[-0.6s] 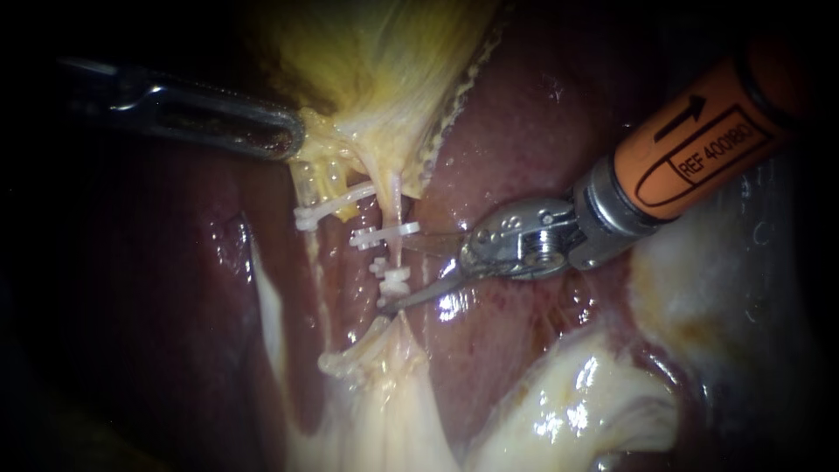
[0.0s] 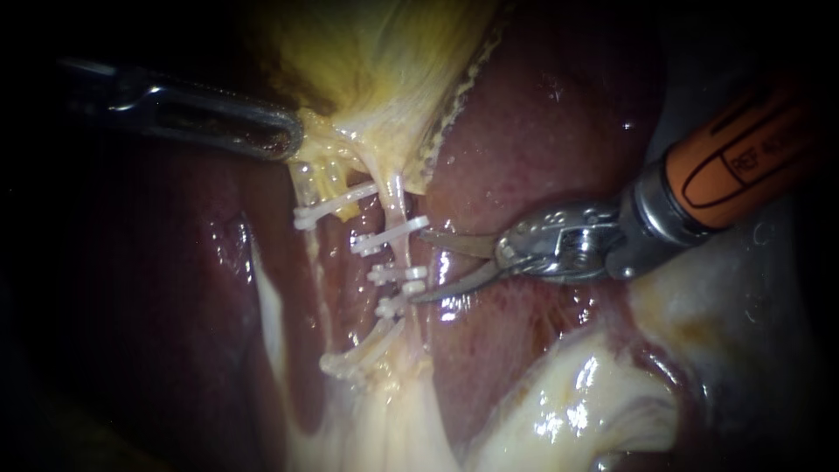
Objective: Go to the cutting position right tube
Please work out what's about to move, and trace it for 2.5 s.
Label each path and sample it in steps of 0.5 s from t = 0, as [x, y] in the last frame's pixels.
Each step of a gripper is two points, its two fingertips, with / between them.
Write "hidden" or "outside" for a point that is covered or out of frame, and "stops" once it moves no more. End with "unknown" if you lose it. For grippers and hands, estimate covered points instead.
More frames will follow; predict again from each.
pale pink tube with three white clips: [402, 260] [399, 260] [395, 260] [392, 260] [383, 258] [375, 256]
right gripper: [419, 235]/[408, 300] [427, 226]/[409, 273] [397, 235]/[372, 285] [366, 245]/[336, 296] [328, 246]/[312, 294] [307, 241]/[299, 292]

